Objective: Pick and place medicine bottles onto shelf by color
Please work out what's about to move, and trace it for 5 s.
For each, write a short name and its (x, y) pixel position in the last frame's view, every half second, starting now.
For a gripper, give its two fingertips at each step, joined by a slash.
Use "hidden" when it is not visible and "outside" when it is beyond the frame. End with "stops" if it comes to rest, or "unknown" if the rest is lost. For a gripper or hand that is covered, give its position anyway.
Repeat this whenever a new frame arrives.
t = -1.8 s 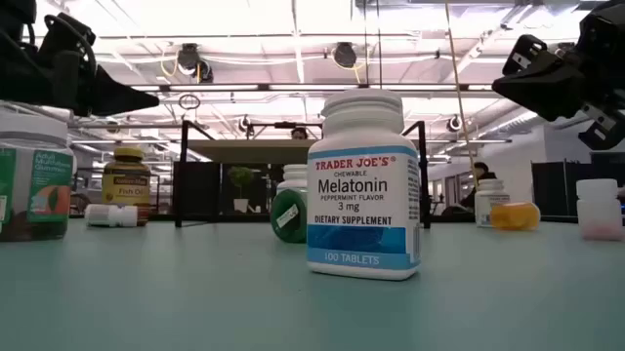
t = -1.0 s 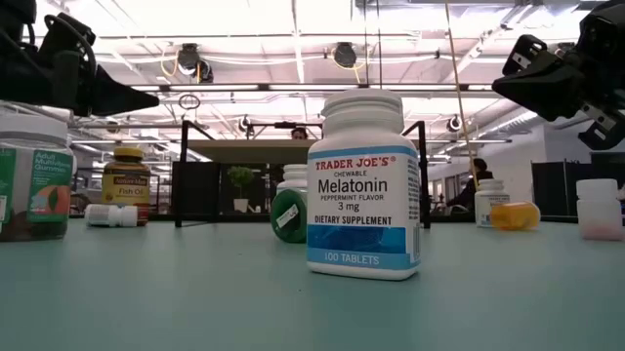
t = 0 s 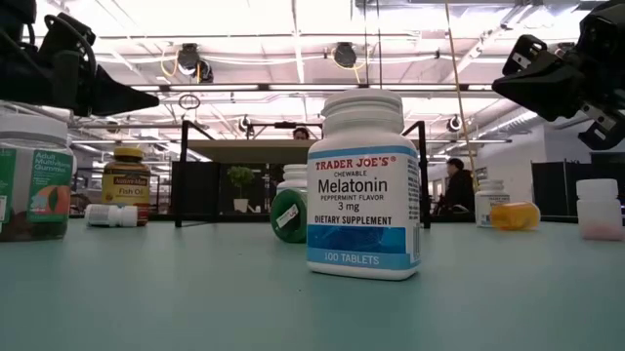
robot's left gripper: (159, 101)/(159, 101) (159, 101)/(159, 101) (159, 101)/(159, 101) (160, 94)/(160, 93) (159, 70)/(160, 69) (161, 106)/(161, 103) (163, 100)/(163, 98) (163, 107)/(163, 105) (165, 96)/(164, 93) (172, 124)/(172, 121) (180, 131)/(180, 129)
robot's right gripper: (499, 99)/(499, 99) (494, 99)/(494, 99) (491, 85)/(491, 85) (486, 51)/(486, 51) (477, 55)/(477, 55) (473, 71)/(473, 72) (464, 92)/(474, 99) (454, 122)/(466, 124) (446, 94)/(460, 95) (470, 109)/(480, 110) (475, 149)/(478, 146)

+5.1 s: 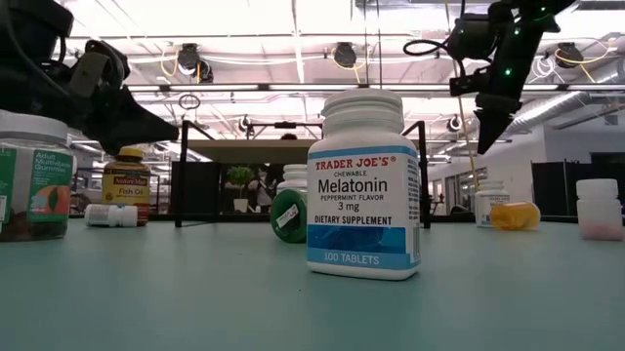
white melatonin bottle: (492, 204) (492, 204) (492, 204) (492, 204) (494, 198) (469, 129) hidden hidden hidden hidden hidden
robot's right gripper: (480, 150)/(482, 146) (486, 164)/(487, 161) (486, 177)/(484, 174) (486, 188)/(483, 184) (493, 184)/(491, 181) (475, 115)/(477, 114) (413, 81)/(417, 81) (383, 115)/(386, 115) (383, 122)/(386, 122) (380, 127)/(384, 127) (384, 94)/(390, 95)

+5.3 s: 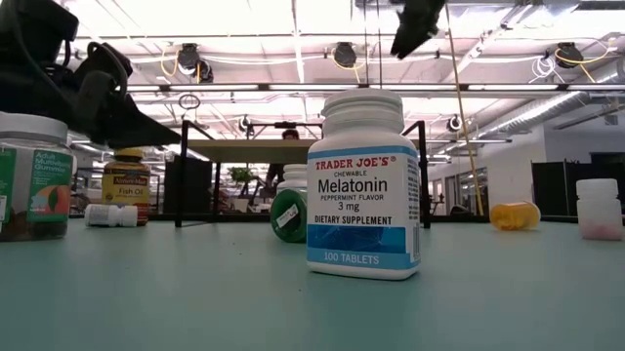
green-capped caffeine bottle: (298, 214) (298, 214) (298, 214) (298, 214) (298, 214) (298, 214) (298, 214) (302, 215) (311, 215) (318, 215) (321, 204)
robot's left gripper: (182, 138)/(182, 137) (189, 110)/(189, 109) (230, 127)/(230, 127) (250, 140)/(249, 138) (265, 104)/(262, 98) (286, 139)/(283, 129) (300, 184)/(310, 176) (299, 201)/(323, 184) (304, 239)/(330, 234) (306, 238)/(322, 238) (313, 231)/(328, 231)
robot's right gripper: (392, 53)/(399, 58) (417, 36)/(419, 47) (434, 78)/(431, 93) (449, 100)/(438, 121) (434, 137)/(423, 152) (376, 149)/(366, 155) (357, 173)/(351, 176) (354, 175)/(353, 177) (362, 179)/(360, 181) (360, 161)/(362, 165) (365, 113)/(365, 125)

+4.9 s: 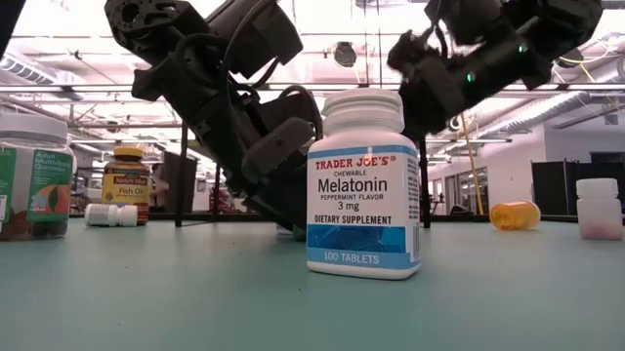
green-capped caffeine bottle: (318, 215) (329, 158) (340, 101) (349, 55) (351, 52) (352, 66) (358, 72) (367, 66) (365, 104) hidden hidden
robot's left gripper: (310, 233)/(324, 235) (335, 180)/(353, 178) (312, 93)/(334, 90) (318, 82)/(339, 80) (319, 80)/(341, 77) (319, 84)/(344, 82) (300, 122)/(324, 129) (298, 128)/(325, 131) (290, 143)/(317, 144) (283, 149)/(311, 150) (284, 148)/(312, 150)
robot's right gripper: (360, 137)/(362, 145) (401, 70)/(399, 91) (416, 19)/(403, 56) (381, 16)/(370, 58) (370, 13)/(360, 52) (365, 39)/(360, 62) (382, 50)/(377, 67) (371, 49)/(372, 53) (372, 90)/(373, 90) (380, 105)/(380, 106) (380, 112)/(381, 114)

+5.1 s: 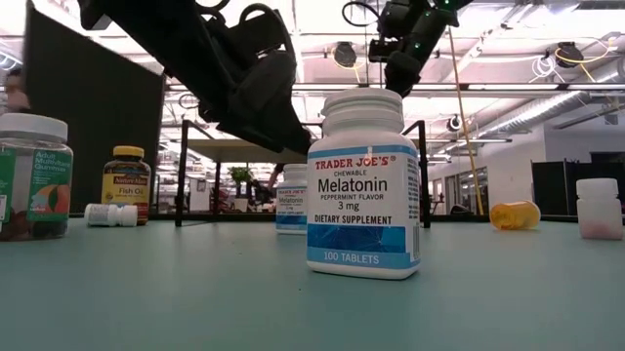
robot's left gripper: (285, 148)/(311, 151) (284, 148)/(311, 151) (285, 149)/(309, 154) (271, 170)/(285, 187) (293, 185)/(294, 200) (312, 186)/(308, 192) (306, 201)/(301, 205) (323, 174)/(325, 174) (343, 146)/(344, 146) (343, 145)/(345, 146) (340, 146)/(347, 142)
robot's right gripper: (381, 111)/(382, 114) (380, 112)/(382, 114) (383, 83)/(382, 85) (397, 81)/(392, 89) (420, 99)/(410, 110) (407, 92)/(397, 107) (391, 64)/(381, 83) (368, 92)/(361, 107) (340, 106)/(336, 119) (339, 109)/(337, 120) (348, 93)/(344, 103)

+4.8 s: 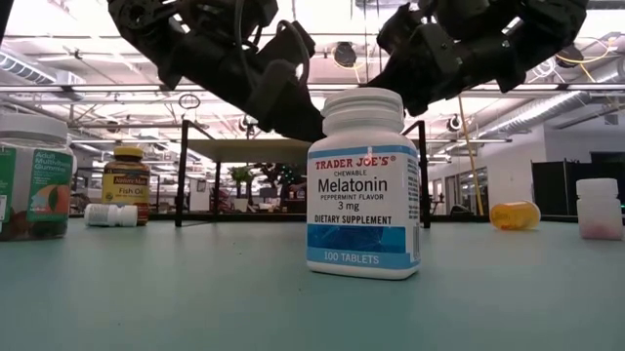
white melatonin bottle: hidden (355, 105) (382, 101) hidden hidden (392, 122) (394, 122) hidden hidden hidden hidden
robot's left gripper: (343, 144)/(347, 143) (326, 162)/(336, 159) (321, 167)/(333, 163) (319, 169)/(332, 165) (316, 173)/(329, 168) (312, 177)/(326, 172) (308, 181)/(322, 177) (309, 181)/(324, 175) (318, 169)/(333, 164) (336, 142)/(353, 134) (342, 132)/(357, 125)
robot's right gripper: (343, 104)/(339, 114) (357, 69)/(354, 77) (383, 70)/(383, 75) (385, 98)/(384, 103) (389, 100)/(388, 105) (389, 99)/(387, 104) (390, 55)/(385, 62) (389, 67)/(388, 72) (379, 75)/(383, 73) (390, 94)/(388, 91) (378, 45)/(373, 44)

